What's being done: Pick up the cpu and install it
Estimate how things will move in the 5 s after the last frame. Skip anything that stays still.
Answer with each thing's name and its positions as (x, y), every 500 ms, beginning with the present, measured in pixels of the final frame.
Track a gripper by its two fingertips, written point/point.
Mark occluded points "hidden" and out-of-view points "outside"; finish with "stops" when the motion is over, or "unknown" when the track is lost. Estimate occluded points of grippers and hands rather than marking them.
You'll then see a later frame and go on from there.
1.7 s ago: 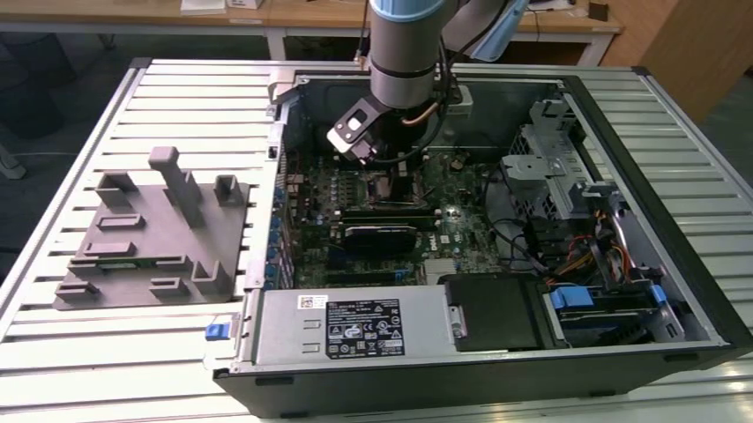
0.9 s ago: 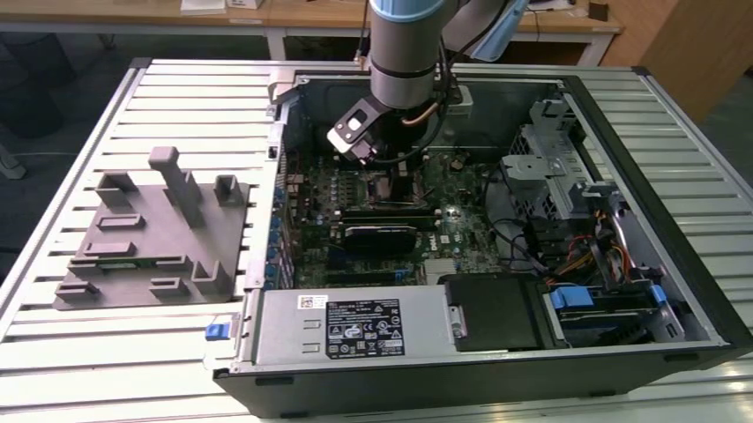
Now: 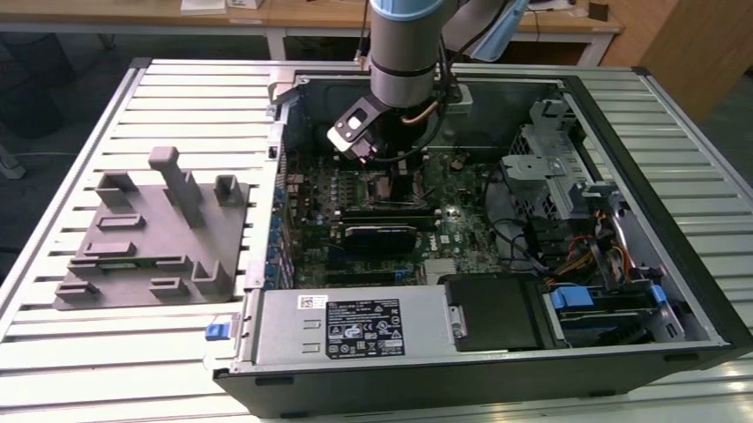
gripper: (395, 206)/(391, 182) (395, 206)/(391, 182) (395, 204)/(391, 180) (395, 200)/(392, 177) (394, 194)/(392, 180) (394, 187)/(393, 183) (394, 183)/(394, 183) (394, 181)/(394, 181) stops

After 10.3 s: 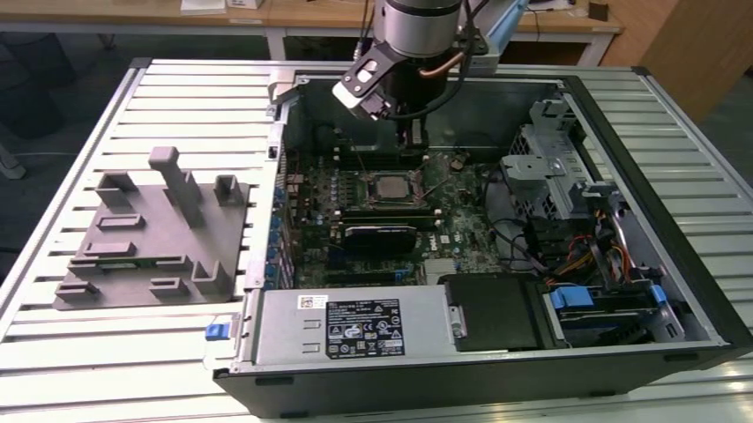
gripper: (404, 170)/(404, 170) (408, 170)/(408, 170) (413, 170)/(413, 170) (417, 171)/(417, 170) (423, 171)/(423, 171) (432, 170)/(432, 170) (437, 169)/(437, 169) (441, 166)/(441, 166) (447, 166)/(447, 166) (451, 167)/(451, 166) (454, 168)/(454, 167)

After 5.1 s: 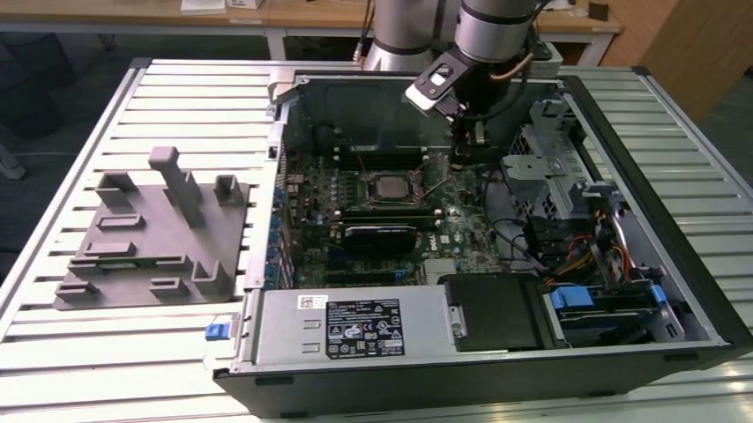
gripper: (454, 168)/(454, 168) (453, 172)/(453, 172) (452, 173)/(452, 173) (449, 174)/(449, 173) (445, 174)/(445, 173) (443, 174)/(443, 173) (440, 174)/(440, 173) (436, 174)/(436, 174) stops

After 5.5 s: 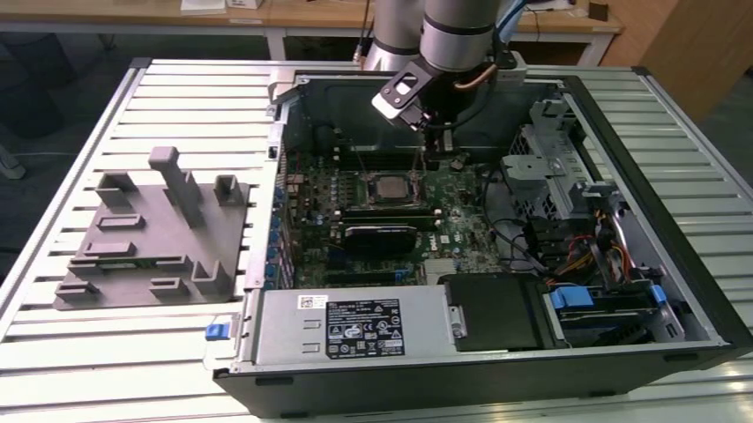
metal CPU socket load plate: (419, 172) (413, 175) (407, 179) (400, 182) (394, 186) stops
gripper: (428, 175)/(428, 174) (427, 175)/(427, 174) (425, 175)/(425, 175) (418, 177)/(418, 176) (409, 179)/(409, 178) (403, 179)/(403, 179) (395, 181)/(395, 181) (389, 182)/(389, 182) (384, 184)/(383, 184) (380, 186)/(379, 186) (379, 189)/(379, 189)

